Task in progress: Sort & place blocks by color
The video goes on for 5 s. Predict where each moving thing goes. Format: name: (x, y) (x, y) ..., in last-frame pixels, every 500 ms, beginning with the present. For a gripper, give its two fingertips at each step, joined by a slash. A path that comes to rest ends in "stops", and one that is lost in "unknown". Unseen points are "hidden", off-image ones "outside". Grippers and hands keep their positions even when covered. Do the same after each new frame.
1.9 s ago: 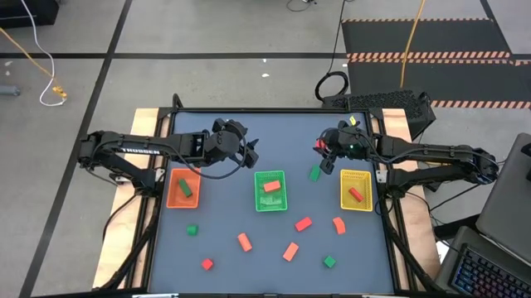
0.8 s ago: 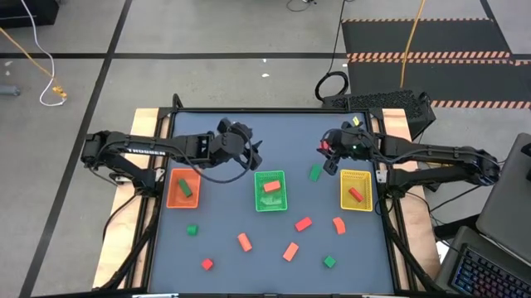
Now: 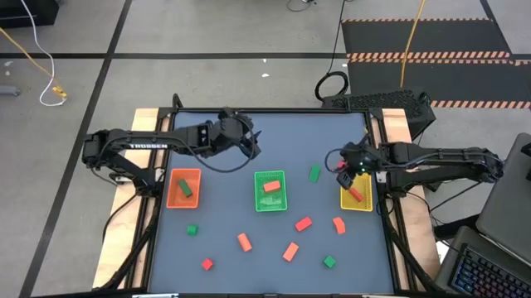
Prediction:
red rectangular block: (344, 166) hidden (354, 182) stops
robot's left gripper: (252, 119)/(260, 131) (251, 121)/(259, 133) (251, 121)/(259, 133) (251, 121)/(258, 133) (238, 127)/(245, 141) (232, 124)/(241, 137) stops
robot's right gripper: (336, 169)/(340, 164) (348, 178)/(353, 173) (347, 179)/(353, 173) (330, 175)/(335, 167) (319, 171)/(323, 162) (317, 163)/(322, 158) (311, 171)/(315, 166) (312, 170)/(313, 169) (310, 172)/(310, 171) (309, 175)/(309, 166) (309, 181)/(316, 174)

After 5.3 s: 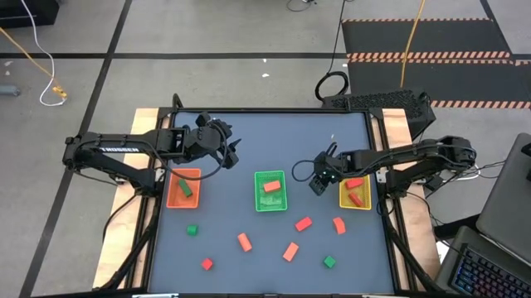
green rectangular block: hidden hidden hidden (294, 166) (288, 155) (287, 155) (284, 156) (282, 156) (281, 156) (280, 156) (274, 152)
robot's left gripper: (232, 126)/(241, 139) (232, 126)/(241, 139) (232, 126)/(241, 139) (238, 125)/(246, 138) (261, 138)/(264, 154) (271, 145)/(273, 161) (276, 151)/(276, 167) (280, 155)/(279, 171) (282, 155)/(282, 171) (282, 157)/(282, 165) (282, 155)/(282, 163)
robot's right gripper: (313, 180)/(320, 173) (310, 185)/(317, 178) (310, 184)/(313, 179) (287, 165)/(288, 159) (286, 162)/(286, 154) (283, 161)/(283, 153) (281, 161)/(281, 152) stops

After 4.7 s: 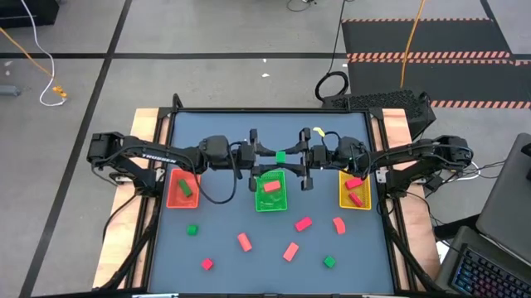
green rectangular block: (280, 156) (269, 149) (258, 142) (236, 147) (212, 159) hidden hidden (192, 182) hidden (192, 183) (192, 183)
robot's left gripper: (282, 157)/(282, 165) (281, 155)/(281, 163) (263, 143)/(265, 151) (233, 142)/(237, 150) (211, 161)/(216, 166) (182, 179)/(188, 183) (177, 181)/(184, 185) (171, 180)/(188, 190) (185, 203)/(196, 211) (183, 223)/(194, 229) (176, 232)/(189, 236)
robot's right gripper: (277, 162)/(277, 153) (277, 164)/(277, 151) (276, 167)/(276, 152) (276, 149)/(281, 135) (279, 141)/(285, 128) stops

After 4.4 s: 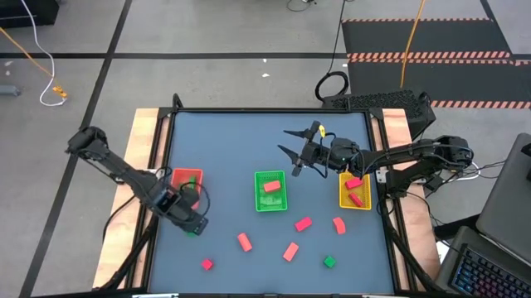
robot's left gripper: (186, 220)/(197, 226) (175, 231)/(188, 235) (178, 232)/(190, 236) (182, 228)/(194, 233) (187, 228)/(199, 233) (186, 227)/(198, 232) (185, 225)/(197, 229) (187, 226)/(199, 231) (190, 226)/(198, 230) (194, 225)/(198, 228) (187, 190)/(192, 192)

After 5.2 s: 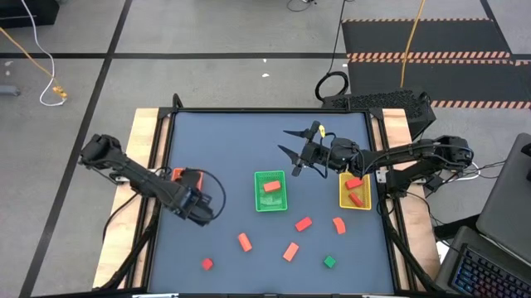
robot's left gripper: (184, 185)/(188, 187) (177, 177)/(190, 184) (226, 150)/(238, 163) (259, 156)/(264, 167) (272, 149)/(275, 161) (264, 148)/(267, 159) (243, 198)/(242, 210) (249, 220)/(245, 233) (252, 229)/(245, 239) (250, 238)/(242, 247) (251, 239)/(243, 246)
robot's right gripper: (278, 144)/(284, 131) (278, 144)/(284, 131) (278, 144)/(284, 131) (277, 156)/(281, 144) (277, 165)/(281, 153) (277, 164)/(281, 153) (278, 193)/(277, 180) (279, 201)/(278, 188) (285, 217)/(283, 204) (290, 228)/(287, 215) (290, 229)/(287, 215)

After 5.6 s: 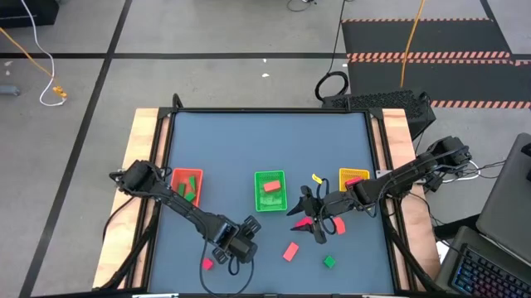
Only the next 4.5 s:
robot's left gripper: (249, 238)/(241, 245) (248, 241)/(243, 246) (264, 213)/(260, 219) (271, 193)/(268, 202) (269, 187)/(264, 204) (260, 182)/(260, 195) (257, 182)/(258, 192) (257, 179)/(258, 190) (248, 181)/(248, 193) (247, 181)/(247, 194)
robot's right gripper: (290, 229)/(287, 215) (290, 228)/(287, 215) (291, 230)/(288, 217) (292, 232)/(288, 219) (292, 232)/(288, 218) (290, 226)/(287, 212) (290, 228)/(287, 214) (281, 240)/(277, 226) (291, 260)/(284, 248) (296, 255)/(289, 243)

